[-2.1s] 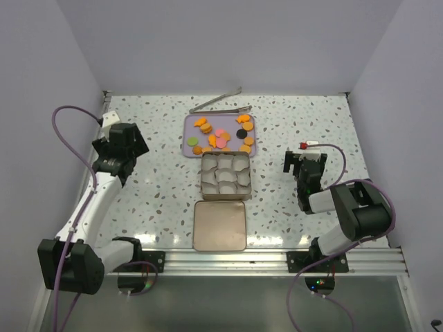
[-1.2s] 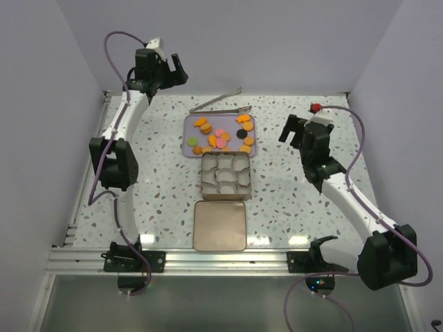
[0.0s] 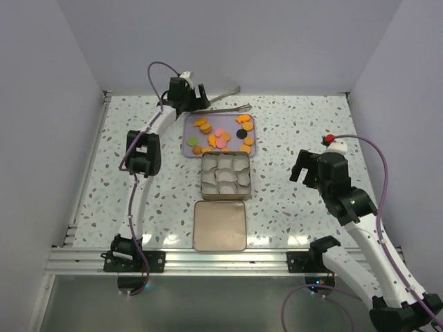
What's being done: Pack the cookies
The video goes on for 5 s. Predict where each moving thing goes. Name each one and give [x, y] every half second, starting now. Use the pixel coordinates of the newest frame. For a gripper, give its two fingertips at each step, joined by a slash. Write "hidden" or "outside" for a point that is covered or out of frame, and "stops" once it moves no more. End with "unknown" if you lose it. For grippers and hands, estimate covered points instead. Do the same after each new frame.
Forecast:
metal tongs: [221, 104] [221, 104] [219, 104] [203, 106] [174, 114] [166, 127] [165, 127] [165, 127] [167, 126] [166, 126] [163, 123]
robot's left gripper: [193, 107]/[210, 104] [189, 107]/[204, 104] [187, 110]/[202, 109] [163, 117]/[180, 115] [132, 137]/[149, 133] [130, 166]/[147, 160] [129, 158]/[152, 151] [144, 133]/[165, 133] [152, 137]/[172, 138] [155, 138]/[168, 139] [157, 135]/[166, 134]
robot's right gripper: [294, 168]/[320, 173] [287, 170]/[312, 174] [281, 168]/[305, 171] [275, 167]/[299, 170] [267, 169]/[289, 172] [260, 169]/[281, 171] [263, 169]/[284, 171] [263, 172]/[284, 176] [261, 175]/[282, 179] [259, 174]/[281, 179] [255, 169]/[275, 173]

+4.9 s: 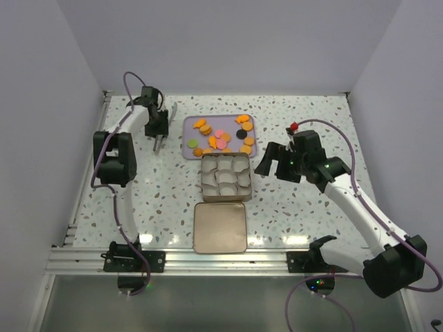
metal tongs: [163, 125] [161, 116] [162, 123] [170, 124] [173, 122] [176, 124] [179, 126] [177, 124] [179, 129] stops
robot's left gripper: [157, 137]/[167, 137] [152, 125]/[160, 124] [153, 130]/[161, 129] [163, 133]/[172, 132] [168, 130]/[176, 129] [169, 130]/[178, 130] [170, 131]/[184, 131] [173, 141]/[189, 141] [175, 141]/[185, 141] stops
robot's right gripper: [256, 171]/[277, 176] [244, 153]/[264, 159] [239, 147]/[258, 154] [192, 130]/[207, 139] [174, 106]/[188, 119] [171, 114]/[183, 126] [172, 120]/[175, 123] [169, 115]/[171, 118] [171, 122]/[173, 126] [170, 119]/[177, 133] [197, 110]/[208, 127]

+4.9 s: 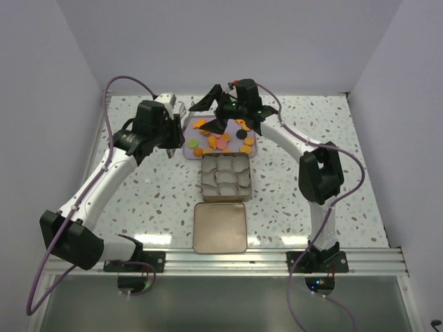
metal tongs: [179, 129] [184, 130] [197, 137] [199, 136] [199, 137] [198, 137] [194, 138] [189, 144] [187, 170] [187, 167] [188, 158]
orange flower-shaped cookie: [206, 130] [206, 130] [206, 130] [206, 130] [206, 130] hidden hidden [202, 126] [204, 155] [207, 163] [210, 165]
orange round biscuit: [205, 129] [205, 129] [205, 128] [208, 125] [209, 124] [210, 121] stops
robot's left gripper: [174, 139]/[184, 140] [177, 141]/[187, 142] [191, 154]/[200, 154] [195, 148]/[204, 148] [193, 150]/[204, 150] [194, 149]/[201, 149] [190, 142]/[197, 143] [182, 154]/[188, 156] [176, 184]/[182, 186] [177, 183]/[185, 186] [175, 163]/[185, 166]
robot's right gripper: [191, 110]/[201, 127] [231, 124]/[245, 139] [242, 141]/[260, 152] [248, 148]/[266, 158] [250, 148]/[269, 158] [251, 150]/[270, 160] [251, 149]/[270, 159] [253, 147]/[271, 157] [254, 153]/[272, 163] stops

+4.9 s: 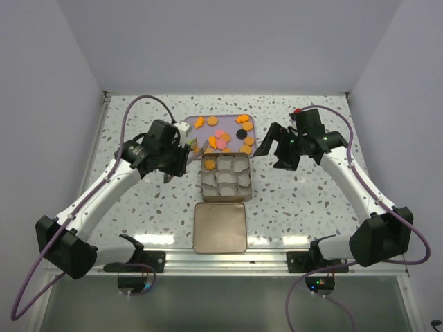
metal tongs: [188, 159] [188, 152] [189, 148] [188, 148] [188, 149] [190, 147] [197, 145] [204, 152] [206, 161] [207, 163] [206, 153]
green round cookie: [192, 143] [192, 143] hidden hidden hidden hidden [205, 136] [216, 141] [220, 150] [225, 160] [226, 166]
robot's left gripper: [175, 168]/[185, 171] [175, 158]/[187, 161] [179, 157]/[190, 159] [178, 156]/[189, 158] [178, 159]/[189, 160] [180, 159]/[188, 160] [187, 147]/[196, 148] [193, 169]/[201, 171] [196, 172]/[203, 175] [195, 171]/[204, 174] [193, 168]/[203, 171]
robot's right gripper: [255, 154]/[274, 165] [255, 155]/[274, 166] [256, 155]/[275, 165] [255, 156]/[274, 166] [255, 156]/[274, 166] [254, 157]/[273, 166] [255, 156]/[274, 166] [256, 161]/[275, 171] [258, 165]/[277, 175] [260, 168]/[280, 178] [262, 170]/[282, 181]

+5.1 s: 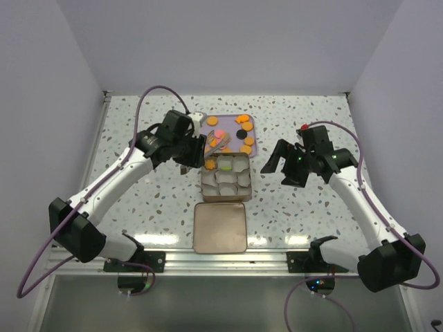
metal tongs: [206, 150] [192, 149] [187, 156] [185, 157] [184, 157] [187, 153] [203, 155] [218, 156] [223, 160] [223, 156] [217, 139]
orange swirl cookie: hidden [198, 152] [198, 152] hidden hidden hidden hidden [237, 148] [237, 155] [240, 165] [240, 165]
robot's left gripper: [193, 160]/[204, 163] [175, 156]/[188, 158] [173, 166]/[186, 168] [177, 168]/[189, 171] [174, 171]/[183, 173] [175, 154]/[184, 156] [190, 152]/[199, 155] [208, 160]/[216, 164] [209, 170]/[218, 174] [209, 162]/[219, 166] [202, 146]/[213, 150]

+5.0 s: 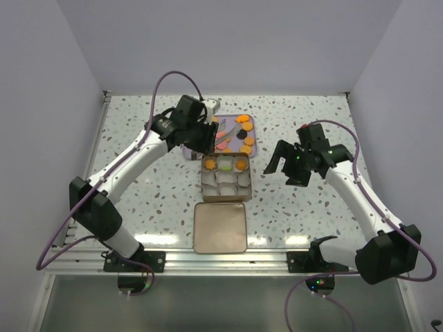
metal tongs: [217, 139] [209, 132] [209, 130] [209, 134] [208, 134] [206, 124] [196, 124] [190, 147] [201, 173] [205, 177] [207, 176]
orange round biscuit: [212, 121] [212, 121] hidden hidden hidden [212, 116] [205, 111] [203, 131] [218, 163] [224, 167] [225, 168]
robot's left gripper: [203, 146]/[214, 150] [197, 140]/[208, 142] [199, 138]/[210, 140] [200, 144]/[210, 145] [201, 144]/[209, 145] [197, 133]/[205, 134] [185, 135]/[194, 137] [177, 157]/[186, 159] [189, 183]/[197, 186] [193, 183]/[200, 187] [194, 183]/[202, 186]
robot's right gripper: [265, 172]/[286, 182] [261, 167]/[281, 177] [254, 164]/[274, 173] [252, 163]/[272, 172] [252, 172]/[271, 181] [261, 163]/[281, 174] [264, 174]/[284, 185] [259, 171]/[277, 181] [256, 173]/[275, 183] stops

